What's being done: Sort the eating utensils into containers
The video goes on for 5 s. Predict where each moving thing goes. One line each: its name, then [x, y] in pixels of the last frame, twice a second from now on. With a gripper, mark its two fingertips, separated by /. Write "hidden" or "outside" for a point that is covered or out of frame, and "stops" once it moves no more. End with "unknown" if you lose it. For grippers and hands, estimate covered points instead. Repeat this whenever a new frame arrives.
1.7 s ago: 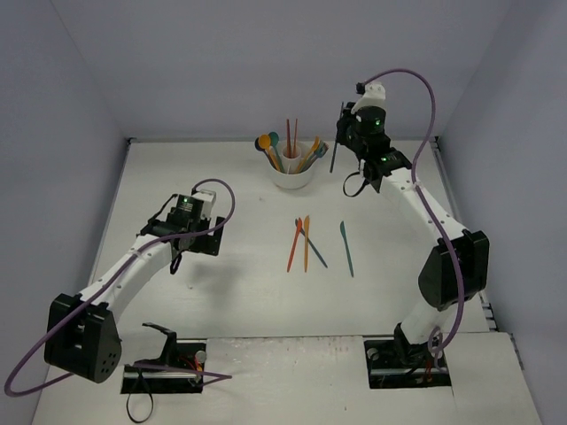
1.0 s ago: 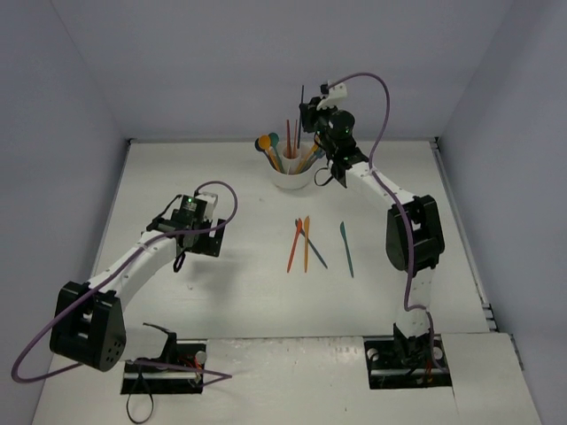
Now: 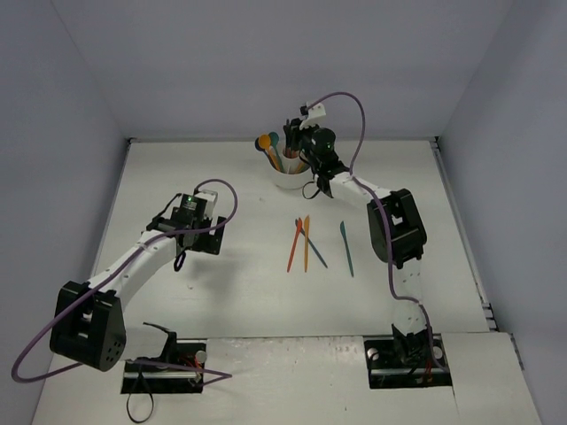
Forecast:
dark blue chopstick: [289, 143] [289, 143] [289, 143] [289, 143] [289, 143] [290, 143] [297, 145] hidden [300, 150] stops
robot's right gripper: [286, 127]/[289, 126] [287, 133]/[300, 129] [281, 167]/[304, 158] [276, 180]/[298, 170] [272, 178]/[293, 169] [267, 182]/[287, 172] [254, 177]/[274, 166] [253, 159]/[275, 147] [319, 146]/[347, 143] [345, 215]/[373, 217] [344, 251]/[354, 251]

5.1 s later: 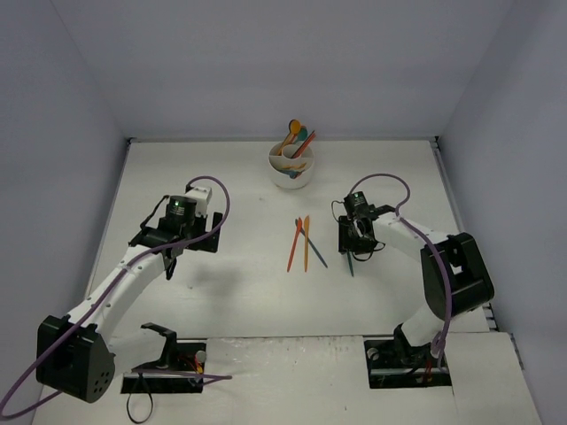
teal plastic knife: [346, 248] [347, 247] [347, 218] [339, 149] [327, 141] [319, 137] [313, 140] [312, 148] [311, 157] stops
robot's right gripper: [345, 254]/[354, 254] [347, 248]/[350, 248] [348, 227]/[348, 227] [342, 140]/[342, 140] [327, 139]/[327, 139] [319, 138]/[319, 138] [313, 144]/[313, 144] [312, 150]/[312, 150] [310, 155]/[314, 156] [314, 159]/[320, 160] [326, 187]/[337, 187]

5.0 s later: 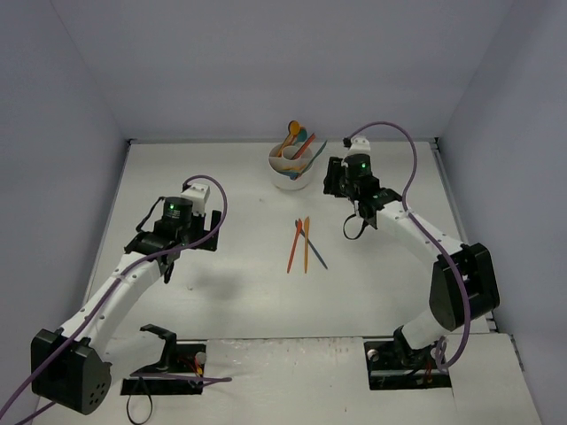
yellow-orange plastic knife: [307, 243] [307, 243] [307, 243] [307, 243] [307, 243] [309, 242] [318, 239] [327, 216] [332, 166] [334, 140] [328, 144]
robot's right gripper: [327, 182]/[337, 182] [307, 233]/[314, 233] [307, 236]/[312, 236] [313, 221]/[321, 221] [303, 226]/[309, 227] [307, 225]/[307, 225] [310, 225]/[310, 225] [325, 199]/[325, 199] [344, 137]/[344, 137] [346, 124]/[346, 124] [340, 128]/[340, 128]

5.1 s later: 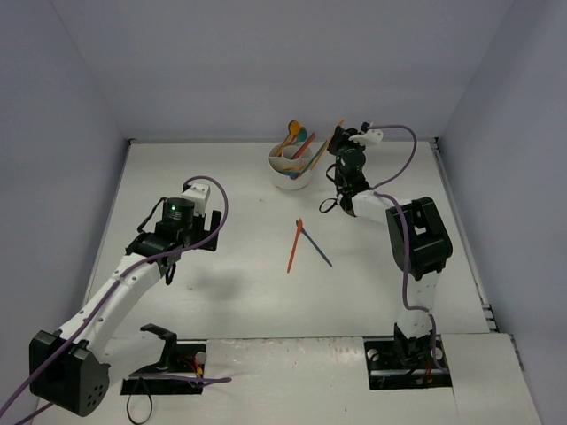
yellow-orange plastic knife: [327, 145] [324, 137] [316, 148] [310, 157] stops
red-orange plastic knife: [294, 244] [294, 244] [294, 244] [294, 244] [294, 244] [294, 244] [294, 244] [294, 244] [294, 244] [294, 244] [300, 224]
robot's right gripper: [339, 127]/[339, 127] [336, 120]/[336, 120] [326, 133]/[326, 133] [319, 144]/[319, 144] [316, 151]/[325, 155] [320, 144]/[337, 145] [298, 225]/[314, 225] [295, 233]/[305, 235] [295, 238]/[302, 239] [297, 239]/[297, 239] [291, 222]/[291, 222]

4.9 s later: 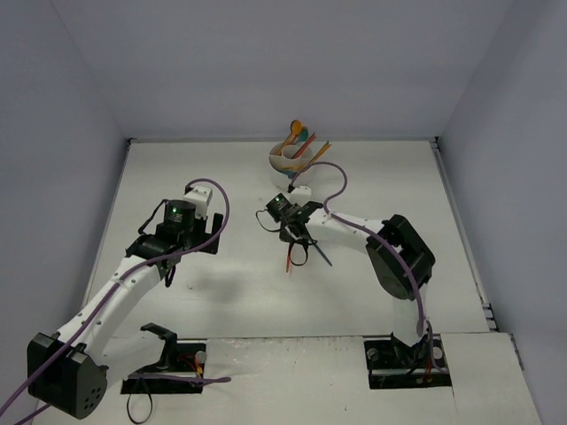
red-orange plastic knife: [291, 244] [326, 168] [328, 148] [326, 136] [321, 135] [314, 144] [311, 153] [312, 160] stops
robot's right gripper: [293, 237]/[293, 237] [325, 160]/[325, 160] [350, 133]/[350, 133] [332, 129]/[332, 129] [325, 131]/[325, 131] [316, 142]/[316, 142] [313, 152]/[313, 152] [309, 154]/[314, 156] [317, 149]/[328, 152] [311, 207]/[324, 205] [312, 251]/[321, 249]

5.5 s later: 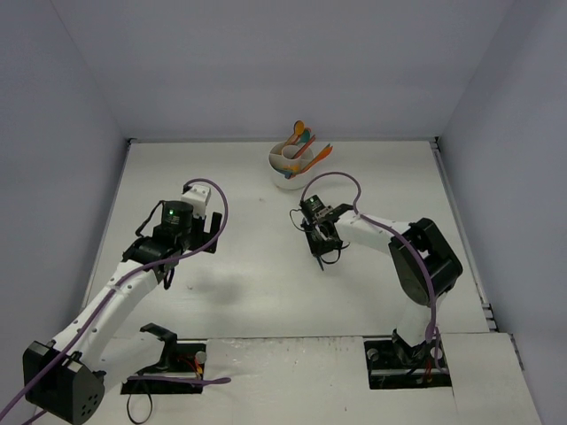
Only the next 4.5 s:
dark blue plastic knife: [313, 243] [325, 259] [325, 259] [325, 259] [323, 252] [324, 175] [322, 150] [318, 150] [313, 151] [310, 151]
robot's right gripper: [319, 255]/[319, 255] [328, 271]/[332, 271] [325, 258]/[332, 257] [323, 255]/[325, 254] [322, 250]/[322, 250] [327, 166]/[327, 166] [325, 147]/[325, 147] [320, 143]/[320, 143] [313, 146]/[313, 146] [310, 150]/[313, 151]

